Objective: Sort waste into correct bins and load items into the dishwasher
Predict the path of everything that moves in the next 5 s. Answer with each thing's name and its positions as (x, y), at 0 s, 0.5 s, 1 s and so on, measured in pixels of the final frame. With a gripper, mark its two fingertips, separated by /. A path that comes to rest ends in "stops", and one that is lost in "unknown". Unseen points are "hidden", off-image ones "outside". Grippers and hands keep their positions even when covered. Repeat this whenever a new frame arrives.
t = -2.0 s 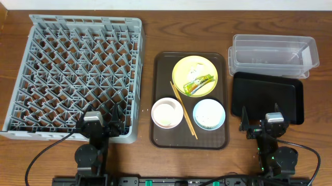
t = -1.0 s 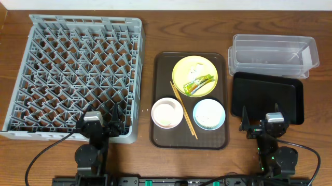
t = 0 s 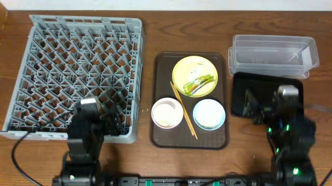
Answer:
green and yellow snack wrapper: (199, 84) (199, 84) (199, 84) (199, 84) (199, 84) (206, 75) (249, 45) (260, 61) (260, 62) (260, 62) hidden
right gripper: (247, 91)/(276, 92) (232, 72)/(254, 72) (204, 69)/(212, 79) (193, 72)/(196, 85) (197, 79)/(198, 88) (203, 74)/(204, 79) (243, 43)/(249, 50) (239, 48)/(248, 59) (205, 63)/(208, 74) (203, 66)/(203, 71) (240, 52)/(245, 57)

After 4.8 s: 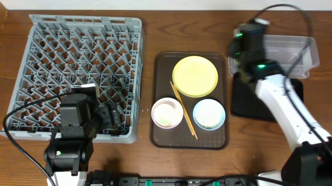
light blue bowl: (209, 114) (209, 114) (209, 114) (209, 114) (209, 114) (209, 112) (212, 101) (239, 90) (250, 91) (252, 89) (269, 88)
rice and food scraps: (209, 115) (209, 115) (209, 115) hidden hidden hidden hidden (246, 92) (253, 95) (258, 99) (258, 101)
right gripper: (232, 49)/(233, 53) (252, 58)/(262, 64) (234, 82)/(241, 94) (207, 104)/(214, 115) (194, 117)/(201, 121) (194, 116)/(199, 118) (196, 104)/(200, 106) (226, 87)/(229, 91) (243, 84)/(246, 87) (253, 82)/(255, 85) (273, 82)/(275, 85)

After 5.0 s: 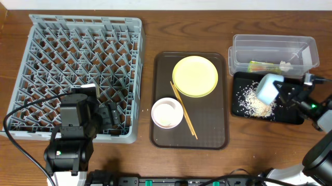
light blue bowl: (269, 88) (269, 83) (262, 81) (232, 73) (209, 66) (199, 67) hidden hidden hidden (196, 82) (196, 82)
rice and food scraps: (258, 101) (266, 101) stops
white cup: (165, 114) (165, 114) (165, 114) (165, 114) (165, 114) (165, 114) (165, 114) (165, 114) (167, 113) (170, 106) (171, 82)
left gripper: (87, 103)/(112, 103) (87, 103)/(112, 103) (87, 103)/(112, 103) (87, 104)/(112, 104) (87, 104)/(112, 104) (87, 104)/(112, 104) (87, 104)/(112, 104) (87, 104)/(112, 104) (87, 104)/(112, 104) (87, 104)/(112, 104) (119, 88)/(136, 93)
right gripper: (273, 82)/(275, 85) (275, 75)/(277, 79) (267, 73)/(268, 76) (232, 68)/(234, 71) (204, 67)/(206, 70) (189, 75)/(192, 78) (182, 84)/(187, 87) (174, 96)/(181, 101) (170, 105)/(177, 110) (173, 101)/(178, 105) (175, 78)/(179, 82)

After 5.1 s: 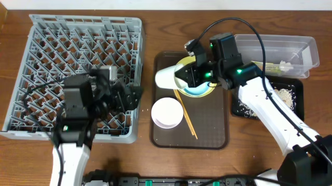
white cup: (171, 77) (163, 79) (165, 78) (166, 78) (172, 76) (174, 75) (172, 76) (171, 77) (172, 75) (157, 69) (124, 72)
left gripper: (127, 84)/(142, 90) (155, 74)/(159, 84) (161, 76)/(167, 87) (165, 76)/(172, 89) (165, 74)/(171, 86) (165, 73)/(171, 85) (166, 73)/(172, 85) (166, 72)/(172, 84) (165, 72)/(171, 83) (152, 69)/(158, 76) (121, 70)/(126, 75)
right gripper: (175, 73)/(179, 78) (173, 73)/(175, 78) (175, 71)/(177, 77) (176, 70)/(178, 76) (181, 69)/(183, 75) (183, 68)/(184, 74) (181, 68)/(182, 75) (180, 68)/(182, 76) (182, 67)/(184, 79) (192, 67)/(195, 74) (210, 73)/(212, 77)

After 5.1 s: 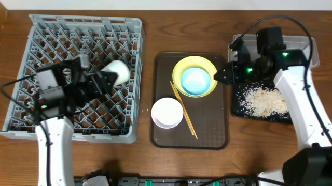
white cup: (116, 73) (90, 87) (91, 94) (95, 94) stops
pale pink bowl: (167, 113) (167, 113) (167, 113) (167, 113) (167, 113) (167, 113) (164, 108) (155, 98) (139, 78) (120, 61) (112, 61)
left gripper: (113, 71)/(118, 76) (90, 83)/(95, 90) (91, 87)/(96, 95) (98, 77)/(105, 93) (133, 91)/(142, 104) (170, 115)/(179, 124) (172, 114)/(177, 120) (166, 104)/(170, 109) (146, 80)/(151, 84) (123, 57)/(128, 60) (110, 55)/(114, 58)
right gripper: (214, 75)/(216, 79) (223, 73)/(225, 77) (223, 74)/(226, 78) (229, 75)/(232, 79) (237, 73)/(241, 78) (241, 71)/(246, 78) stops

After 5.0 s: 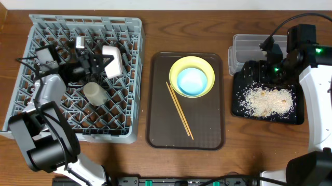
light blue bowl: (192, 82) (192, 82) (192, 82) (192, 82) (192, 82) (192, 82) (187, 81) (182, 77) (158, 59) (135, 42) (123, 31)
pale pink bowl: (112, 61) (111, 66) (109, 69) hidden (109, 69) stops
left gripper: (110, 55)/(114, 58) (95, 50)/(99, 56) (98, 48)/(103, 57) (161, 61)/(169, 72) (186, 75)/(199, 83) (195, 84)/(205, 93) (194, 86)/(200, 92) (193, 85)/(198, 90) (168, 62)/(173, 67) (143, 40)/(148, 44) (127, 26)/(131, 29)
right gripper: (242, 71)/(246, 78) (242, 71)/(246, 78) (243, 72)/(247, 78) (248, 74)/(253, 80) (255, 76)/(259, 82) (257, 77)/(261, 83) stops

